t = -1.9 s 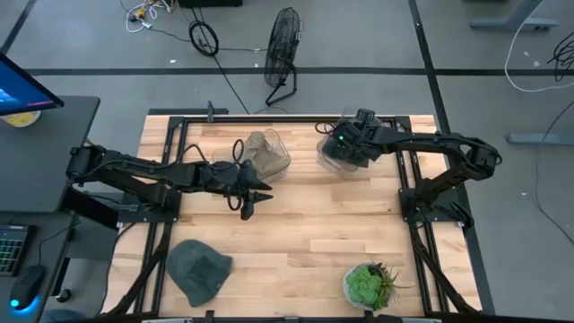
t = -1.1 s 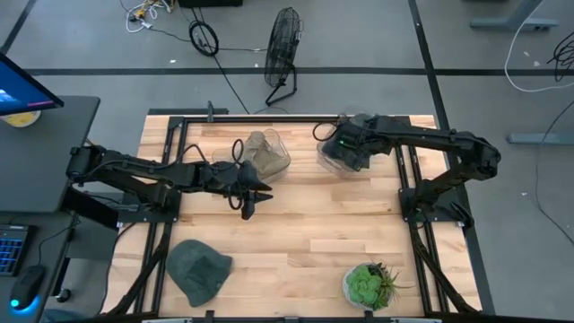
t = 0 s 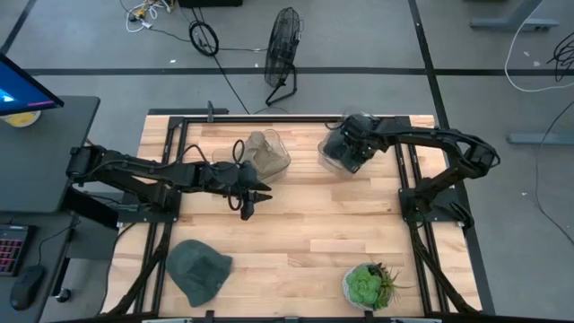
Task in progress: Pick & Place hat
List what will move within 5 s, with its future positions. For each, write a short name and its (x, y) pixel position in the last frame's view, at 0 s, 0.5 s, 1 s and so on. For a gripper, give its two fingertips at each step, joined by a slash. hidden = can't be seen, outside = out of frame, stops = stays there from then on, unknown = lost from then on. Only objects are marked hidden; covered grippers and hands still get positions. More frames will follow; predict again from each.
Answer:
dark green cap: (198, 272) (198, 272) (198, 272) (198, 272) (199, 272) (201, 272) (210, 266) (224, 253) (247, 225) (256, 222) (262, 232)
robot's left gripper: (271, 190)/(272, 197) (271, 192)/(272, 199) (251, 216)/(251, 224) (205, 236)/(209, 241) (197, 257)/(200, 261) (198, 261)/(200, 265) (202, 256)/(205, 263) (222, 247)/(222, 247) (248, 220)/(248, 220) (257, 218)/(257, 218) (257, 215)/(257, 216)
robot's right gripper: (359, 157)/(359, 157) (360, 150)/(361, 148) (321, 166)/(322, 163) (301, 201)/(301, 197) (297, 202)/(297, 198) (285, 200)/(285, 197) (285, 215)/(281, 202) (275, 227)/(271, 213) (257, 235)/(254, 220) (265, 215)/(265, 202) (267, 215)/(267, 213)

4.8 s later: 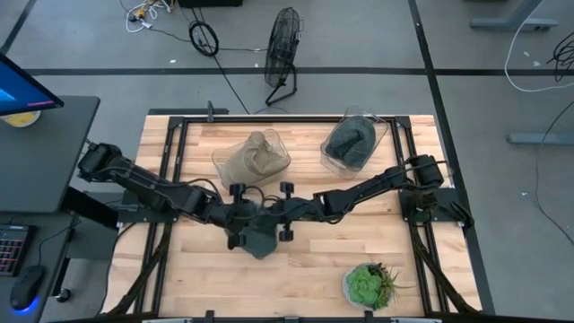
dark green cap: (258, 229) (269, 238) (307, 182) (321, 164) (332, 152) (340, 144) (342, 144) (342, 143) (346, 140) (349, 141) (347, 145)
robot's right gripper: (266, 212)/(266, 209) (278, 221)/(278, 221) (321, 177)/(321, 176) (365, 126)/(366, 126) (365, 140)/(366, 140) (356, 152)/(362, 149) (355, 146)/(363, 142) (363, 164)/(364, 164) (346, 150)/(346, 150) (347, 163)/(347, 163) (350, 147)/(350, 147)

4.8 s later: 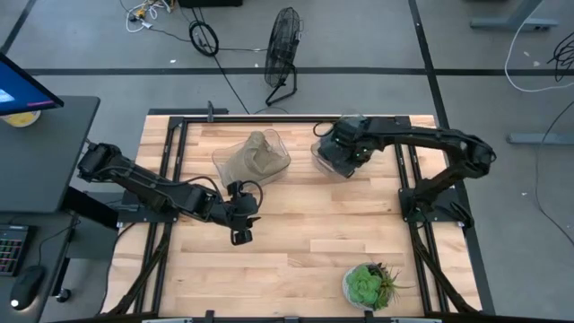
robot's left gripper: (258, 207)/(260, 217) (258, 207)/(260, 217) (258, 207)/(260, 217) (253, 192)/(257, 202) (220, 164)/(224, 174) (214, 170)/(218, 179) (208, 165)/(210, 175) (222, 183)/(222, 193) stops
robot's right gripper: (354, 163)/(354, 162) (331, 124)/(331, 124) (336, 149)/(336, 149) (335, 143)/(335, 142) (342, 159)/(342, 159) (348, 171)/(348, 171) (354, 175)/(354, 174) (353, 182)/(353, 181) (350, 186)/(350, 186) (350, 186)/(350, 185) (354, 181)/(354, 180)

